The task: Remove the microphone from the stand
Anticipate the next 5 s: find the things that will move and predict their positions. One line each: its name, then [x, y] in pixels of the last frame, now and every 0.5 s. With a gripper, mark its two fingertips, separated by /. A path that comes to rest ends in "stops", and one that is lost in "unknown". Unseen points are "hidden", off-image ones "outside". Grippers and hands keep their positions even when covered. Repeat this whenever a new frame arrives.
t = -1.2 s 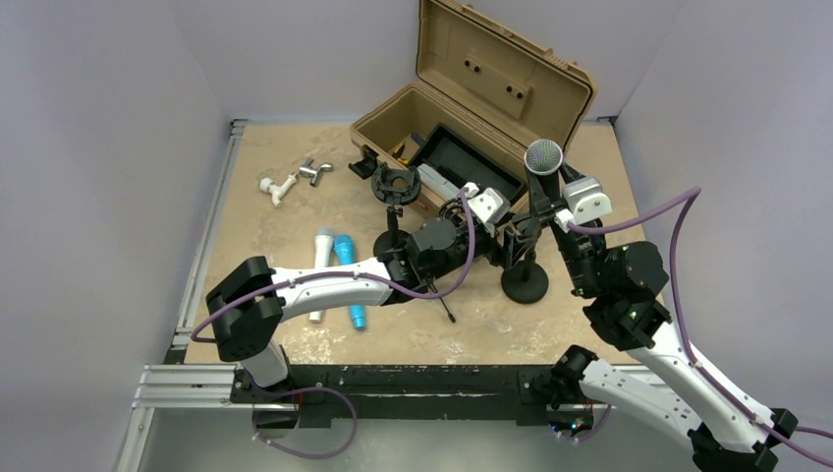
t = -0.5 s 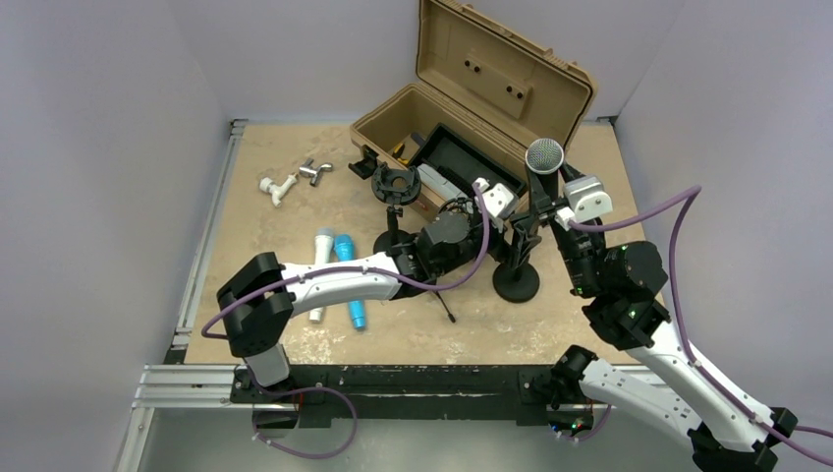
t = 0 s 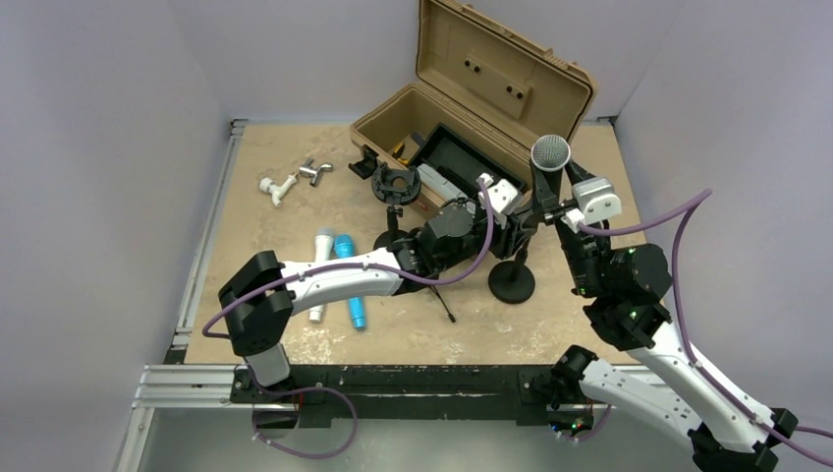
black microphone with silver mesh head: [548, 173] [607, 160] [613, 169] [592, 182] [570, 196] [558, 210] [549, 219] [542, 219] stops
robot's left gripper: [522, 217]/[533, 227] [518, 220]/[532, 236] [516, 228]/[535, 254] [492, 230]/[520, 263] [391, 193]/[417, 244] [339, 197]/[379, 235] [329, 192]/[372, 227] [329, 192]/[372, 227] [337, 195]/[379, 230] [343, 197]/[383, 234] [346, 197]/[386, 234]
robot's right gripper: [534, 156]/[555, 148] [620, 112]/[642, 120] [640, 141]/[657, 153] [614, 158]/[627, 167] [577, 175]/[589, 182] [566, 190]/[577, 197] [555, 195]/[572, 206] [567, 178]/[590, 195] [606, 160]/[634, 179] [558, 202]/[596, 207] [538, 222]/[561, 222]

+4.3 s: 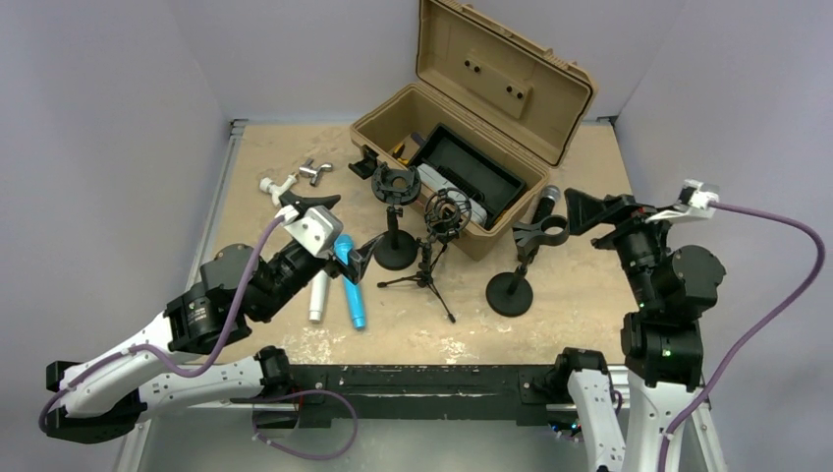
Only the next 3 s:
robot's left gripper: [343, 197]/[383, 233] [343, 197]/[384, 234] [348, 198]/[388, 235] [350, 198]/[389, 235] [349, 198]/[389, 235] [332, 192]/[376, 226] [258, 184]/[310, 202]
robot's right gripper: [571, 187]/[607, 194] [541, 220]/[568, 222] [538, 222]/[558, 221] [537, 228]/[554, 231] [537, 233]/[558, 241] [596, 157]/[636, 170] [632, 116]/[673, 130]

